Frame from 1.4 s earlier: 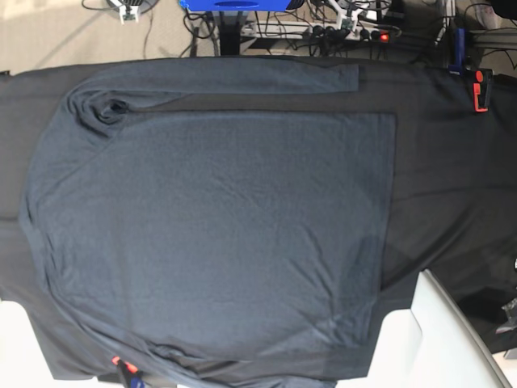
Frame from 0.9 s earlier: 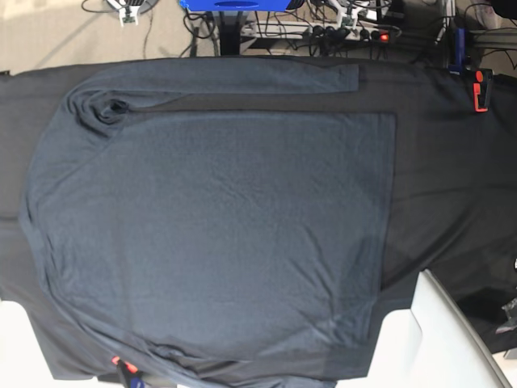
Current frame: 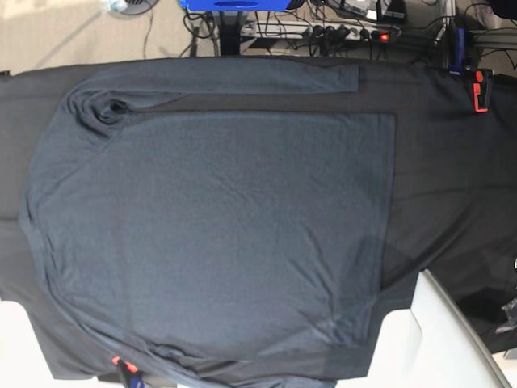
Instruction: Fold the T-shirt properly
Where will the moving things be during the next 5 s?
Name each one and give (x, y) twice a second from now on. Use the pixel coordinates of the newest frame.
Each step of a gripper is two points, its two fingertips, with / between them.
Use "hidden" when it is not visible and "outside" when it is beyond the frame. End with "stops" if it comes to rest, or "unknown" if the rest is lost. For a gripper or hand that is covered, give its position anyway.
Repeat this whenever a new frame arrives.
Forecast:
robot's left gripper: outside (387, 69)/(387, 69) (398, 76)/(373, 74) (363, 75)/(339, 74) (352, 83)/(349, 83) (352, 82)/(350, 82) (351, 84)/(349, 84) (350, 83)/(348, 83) (350, 83)/(348, 83) (350, 83)/(348, 83) (352, 146)/(350, 146)
robot's right gripper: outside (90, 53)/(76, 53) (158, 72)/(106, 85) (157, 80)/(106, 93) (117, 102)/(68, 103) (46, 129)/(28, 123) (58, 135)/(34, 125) (70, 127)/(46, 117) (69, 117)/(53, 110) (74, 114)/(73, 114) (63, 139)/(62, 138)

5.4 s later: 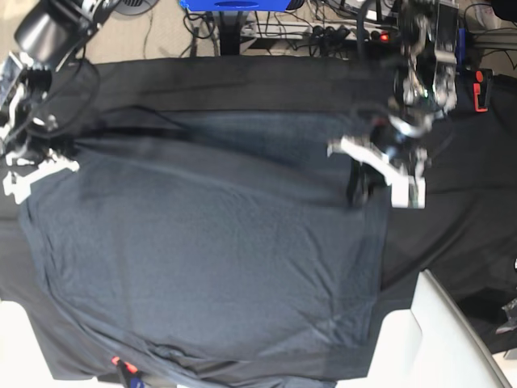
robot's left gripper: (359, 208)/(357, 208) (347, 259)/(344, 259) (321, 292)/(318, 292) (322, 283)/(320, 283) (384, 288)/(352, 291) (396, 161)/(364, 157) (415, 113)/(392, 123) (414, 111)/(391, 121) (414, 101)/(379, 118) (408, 119)/(379, 138) (398, 125)/(373, 143)
robot's right gripper: (65, 161)/(64, 161) (68, 177)/(67, 176) (65, 182)/(64, 181) (67, 184)/(61, 179) (61, 189)/(38, 176) (68, 149)/(50, 134) (52, 171)/(38, 153) (52, 173)/(43, 161) (51, 166)/(51, 165) stops

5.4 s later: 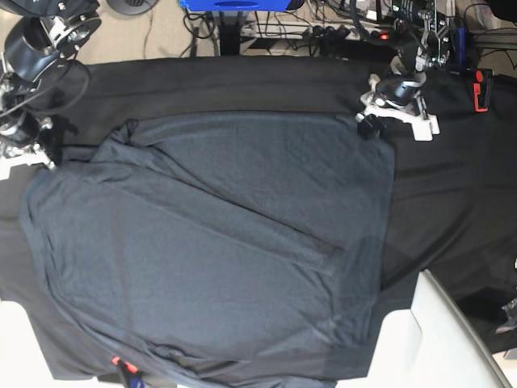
dark blue-grey long-sleeved T-shirt: (210, 236) (209, 235) (206, 229) (203, 237) (202, 249) (202, 256) (202, 259) stops
robot's left gripper: (368, 131)/(366, 132) (385, 139)/(384, 140) (382, 138)/(381, 139) (384, 164)/(382, 165) (374, 192)/(373, 192) (374, 199)/(372, 200) (386, 207)/(385, 208) (386, 207)/(385, 208) (417, 224)/(396, 242) (426, 169)/(392, 182) (423, 147)/(403, 154)
robot's right gripper: (52, 165)/(51, 164) (43, 155)/(42, 154) (20, 151)/(19, 150) (41, 177)/(40, 176) (37, 193)/(36, 192) (35, 206)/(34, 204) (41, 214)/(40, 213) (40, 220)/(39, 218) (36, 253)/(26, 241) (35, 198)/(29, 178) (33, 200)/(30, 172)

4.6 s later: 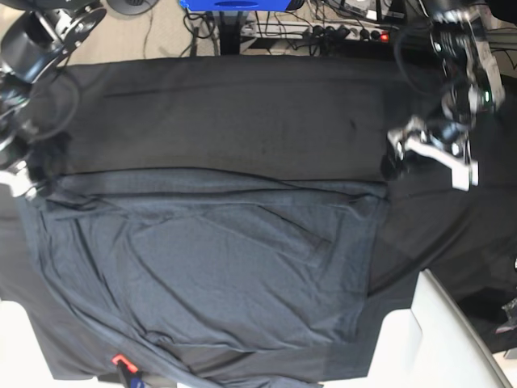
dark blue-grey long-sleeved T-shirt: (202, 261) (202, 261) (202, 261) (202, 261) (202, 261) (202, 261) (202, 261) (202, 261) (202, 261) (206, 259) (213, 244)
robot's left gripper: (424, 160)/(393, 172) (423, 146)/(403, 153) (422, 147)/(403, 154) (416, 162)/(389, 178) (395, 180)/(382, 191) (380, 193)/(367, 204) (381, 193)/(368, 205) (380, 195)/(366, 207) (372, 196)/(371, 197) (398, 194)/(397, 195) (406, 164)/(405, 165)
robot's right gripper: (44, 193)/(37, 165) (28, 203)/(26, 175) (24, 197)/(23, 181) (33, 186)/(33, 185) (33, 186)/(33, 185) (33, 185)/(33, 184) (34, 185)/(34, 185) (34, 186)/(34, 185) (34, 186)/(34, 185) (27, 187)/(27, 186) (20, 185)/(20, 184)

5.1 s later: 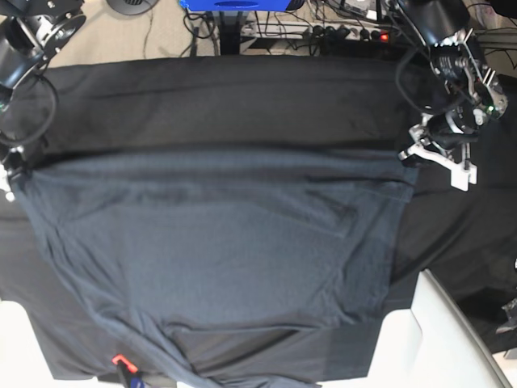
dark blue-grey long-sleeved T-shirt: (215, 241) (216, 221) (218, 202) (218, 191) (218, 187) (218, 183) stops
robot's left gripper: (410, 164)/(409, 165) (412, 136)/(411, 137) (414, 101)/(413, 102) (416, 87)/(415, 88) (421, 97)/(420, 97) (416, 86)/(415, 87) (416, 87)/(415, 87) (450, 73)/(425, 86) (506, 109)/(481, 121) (493, 118)/(466, 129) (493, 120)/(466, 131)
robot's right gripper: (22, 182)/(22, 181) (21, 143)/(21, 142) (24, 119)/(23, 118) (28, 107)/(27, 106) (17, 113)/(17, 112) (21, 105)/(21, 104) (22, 107)/(20, 102) (18, 109)/(13, 90) (10, 219)/outside (52, 214)/(35, 207) (53, 213)/(53, 213)

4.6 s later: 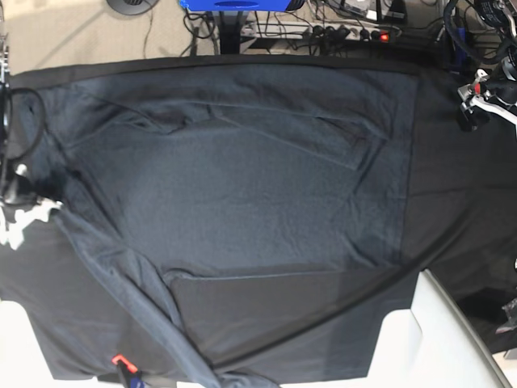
robot's left gripper: (493, 118)/(467, 129) (489, 118)/(463, 130) (489, 118)/(462, 130) (489, 118)/(462, 129) (489, 117)/(462, 129) (489, 117)/(462, 128) (489, 118)/(462, 130) (489, 117)/(462, 128) (477, 123)/(450, 133) (435, 192)/(409, 202) (396, 207)/(382, 212)
robot's right gripper: (58, 215)/(41, 209) (53, 214)/(53, 214) (45, 204)/(44, 204) (57, 179)/(48, 175) (71, 223)/(55, 216) (79, 222)/(63, 216) (66, 217)/(50, 212) (81, 224)/(64, 219) (76, 223)/(75, 222) (79, 230)/(78, 229) (78, 231)/(77, 231)

